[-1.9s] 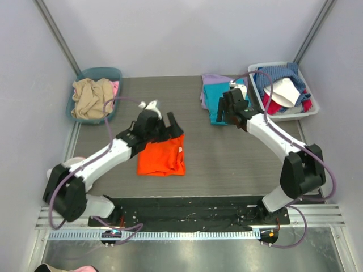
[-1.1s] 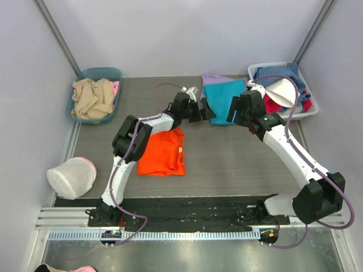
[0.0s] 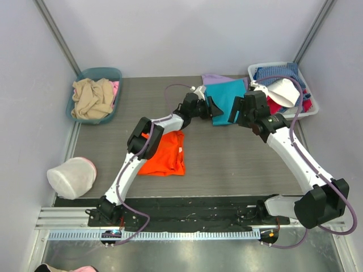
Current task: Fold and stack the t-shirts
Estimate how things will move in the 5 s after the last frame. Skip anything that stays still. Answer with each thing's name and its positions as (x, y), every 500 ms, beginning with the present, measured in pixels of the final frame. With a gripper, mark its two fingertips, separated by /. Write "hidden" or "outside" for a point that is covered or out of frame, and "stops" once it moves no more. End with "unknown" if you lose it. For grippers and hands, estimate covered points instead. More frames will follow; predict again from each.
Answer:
teal t-shirt: (226, 102) (226, 108) (222, 117) (222, 117) (222, 117) (222, 117) (222, 117) (222, 117) (222, 117) (221, 120) (221, 131)
robot's left gripper: (217, 114)/(224, 113) (215, 121)/(215, 121) (208, 127)/(208, 127) (208, 128)/(208, 128) (207, 129)/(208, 129) (207, 130)/(207, 130) (207, 130)/(207, 130) (207, 129)/(207, 129) (206, 129)/(206, 129) (206, 120)/(206, 120) (202, 126)/(202, 126)
robot's right gripper: (231, 117)/(247, 120) (232, 116)/(248, 120) (233, 121)/(249, 124) (233, 122)/(250, 126) (236, 125)/(252, 131) (240, 125)/(253, 132) (240, 121)/(252, 128) (235, 120)/(242, 125) (237, 125)/(237, 125) (241, 115)/(241, 115) (247, 118)/(247, 118)

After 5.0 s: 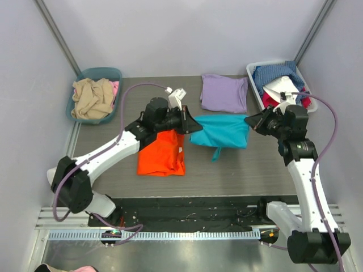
teal t-shirt: (221, 131) (224, 152) (225, 165) (219, 148) (220, 142) (221, 144) (228, 155) (231, 161) (239, 169) (241, 172) (239, 173)
robot's left gripper: (202, 127)/(202, 127) (200, 157)/(200, 157) (206, 161)/(207, 161) (204, 131)/(205, 131) (209, 128)/(209, 128) (202, 140)/(203, 140) (210, 155)/(211, 155) (215, 164)/(215, 164) (227, 180)/(227, 180) (225, 183)/(239, 185) (213, 176)/(228, 180)
robot's right gripper: (247, 119)/(247, 119) (248, 140)/(248, 140) (247, 143)/(247, 143) (238, 125)/(238, 125) (237, 119)/(237, 119) (239, 123)/(239, 123) (241, 137)/(241, 137) (248, 148)/(248, 148) (252, 151)/(255, 153) (248, 143)/(265, 154) (239, 151)/(255, 162)

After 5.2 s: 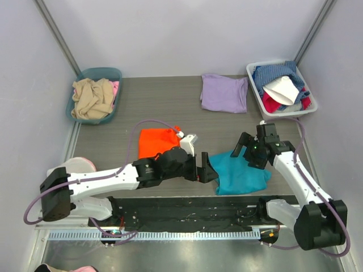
teal t-shirt: (239, 173) (234, 169) (216, 151) (216, 149) (213, 148) (210, 148) (204, 144) (199, 140) stops
orange t-shirt: (162, 152) (162, 152) (162, 152) (162, 152) (161, 152) (161, 152) (158, 152) (153, 152) stops
robot's left gripper: (201, 171)/(218, 174) (187, 168)/(204, 170) (175, 162)/(193, 163) (191, 139)/(207, 138) (204, 145)/(217, 143) (200, 146)/(213, 144) (184, 138)/(196, 133) stops
robot's right gripper: (231, 156)/(248, 164) (218, 157)/(233, 165) (202, 138)/(215, 147) (211, 137)/(226, 145) (217, 147)/(233, 156) (225, 131)/(242, 139) (222, 137)/(236, 145) (212, 132)/(223, 138) (209, 133)/(220, 138) (207, 136)/(218, 141) (202, 139)/(212, 141)

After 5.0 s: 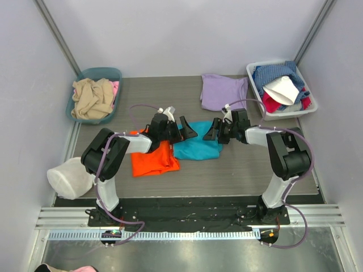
teal t-shirt: (197, 141) (190, 135) (182, 129) (176, 112) (177, 97) (185, 84) (206, 80) (217, 84) (224, 87) (227, 89) (228, 91)
orange t-shirt: (153, 152) (149, 152) (146, 151) stops
robot's left gripper: (185, 139)/(197, 135) (183, 137)/(195, 132) (170, 119)/(183, 116) (159, 140)/(173, 136) (155, 155)/(169, 149) (155, 157)/(169, 151) (156, 157)/(169, 151) (156, 157)/(169, 151) (155, 157)/(168, 151) (155, 158)/(168, 152) (153, 151)/(168, 144)
robot's right gripper: (204, 140)/(211, 142) (207, 143)/(207, 143) (194, 130)/(194, 130) (184, 108)/(184, 108) (188, 96)/(188, 96) (190, 80)/(191, 80) (220, 69)/(221, 69) (229, 82)/(230, 82) (238, 89)/(238, 89) (237, 87)/(251, 89) (227, 80)/(243, 82)

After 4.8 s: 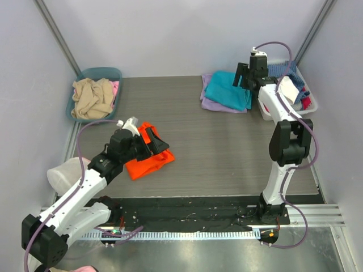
robot's left gripper: (153, 151)/(168, 145) (152, 157)/(166, 150) (153, 161)/(166, 154) (153, 161)/(167, 154) (153, 160)/(166, 153) (153, 163)/(166, 156) (153, 163)/(166, 156) (141, 159)/(156, 150) (128, 168)/(143, 156) (133, 179)/(146, 167) (134, 181)/(146, 170)
robot's right gripper: (235, 83)/(250, 85) (218, 82)/(233, 83) (215, 90)/(228, 90) (210, 94)/(223, 93) (217, 80)/(232, 80) (225, 92)/(240, 93) (226, 86)/(242, 87) (220, 79)/(238, 80) (184, 122)/(199, 119) (164, 122)/(176, 119) (146, 132)/(156, 128)

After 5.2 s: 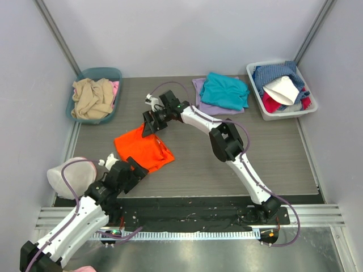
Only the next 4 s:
orange t-shirt: (144, 151) (148, 139) (152, 127) (156, 115) (158, 114) stops
robot's right gripper: (142, 137)/(151, 133) (154, 140)/(154, 140) (164, 131)/(164, 131) (174, 111)/(174, 111) (171, 114)/(184, 124) (179, 96)/(195, 95) (188, 101)/(198, 98) (176, 111)/(185, 107) (174, 101)/(186, 98)

